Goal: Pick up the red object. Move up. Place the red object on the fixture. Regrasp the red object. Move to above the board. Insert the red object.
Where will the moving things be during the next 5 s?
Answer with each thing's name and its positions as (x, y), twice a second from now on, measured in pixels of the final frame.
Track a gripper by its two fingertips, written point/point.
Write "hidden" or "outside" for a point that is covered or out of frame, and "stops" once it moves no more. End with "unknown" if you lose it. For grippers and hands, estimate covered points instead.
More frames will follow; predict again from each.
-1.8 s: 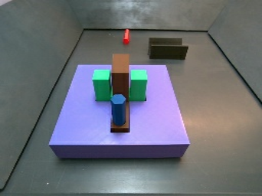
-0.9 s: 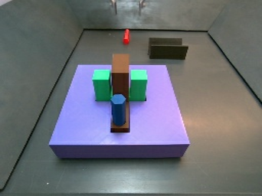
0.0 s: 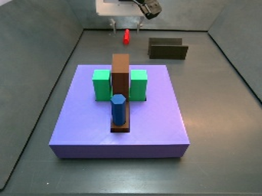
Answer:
red stepped peg: (126, 36) (126, 36) (126, 36) (126, 36) (125, 36) (125, 37) (125, 31) (127, 27) (131, 28) (136, 28) (145, 26)
gripper: (137, 33)/(116, 32) (136, 38)/(115, 38) (135, 41)/(115, 41) (130, 41)/(120, 41) (130, 41)/(120, 41) (129, 42)/(119, 42) (130, 39)/(120, 39) (130, 31)/(120, 30) (136, 33)/(125, 33) (141, 30)/(130, 30) (152, 23)/(140, 24)

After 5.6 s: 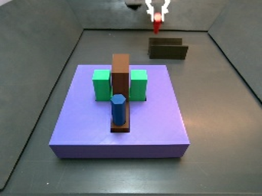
red stepped peg: (157, 23) (165, 36) (168, 40) stops
gripper: (164, 22)/(151, 23) (173, 37)/(161, 37) (177, 41)/(165, 40) (180, 43)/(159, 42) (185, 25)/(159, 25) (189, 14)/(162, 15) (191, 15)/(165, 16) (193, 16)/(165, 17) (193, 14)/(164, 14) (191, 18)/(162, 16) (189, 25)/(161, 23)

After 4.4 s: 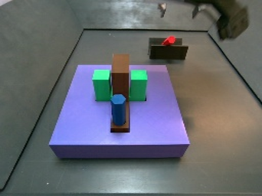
gripper: (193, 15)/(163, 14) (189, 23)/(160, 21) (189, 32)/(162, 31) (185, 39)/(159, 40) (184, 41)/(158, 43) (176, 41)/(164, 42) (176, 41)/(164, 42) (173, 42)/(161, 42) (181, 12)/(168, 13) outside outside

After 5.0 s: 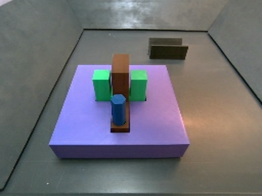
red stepped peg: hidden hidden hidden (123, 0) (123, 4) (125, 19) (126, 35) (124, 45) (118, 49) stops
gripper: outside outside outside outside outside (135, 8)/(114, 8) (134, 24)/(116, 25) (133, 34)/(115, 35) (126, 39)/(108, 39) stops

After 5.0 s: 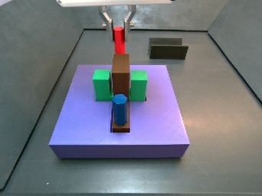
red stepped peg: (120, 50) (120, 50) (121, 50) (122, 50) (121, 54) (122, 61) (123, 60) (124, 60) (124, 59) (123, 61) (123, 65)
gripper: (128, 39)/(110, 40) (132, 38)/(115, 39) (129, 38)/(112, 39) (130, 39)/(112, 40) (129, 44)/(112, 45) (131, 52)/(114, 52) (132, 52)/(115, 53) (132, 50)/(116, 50) (132, 50)/(115, 49) (131, 53)/(114, 53) (132, 57)/(116, 57)

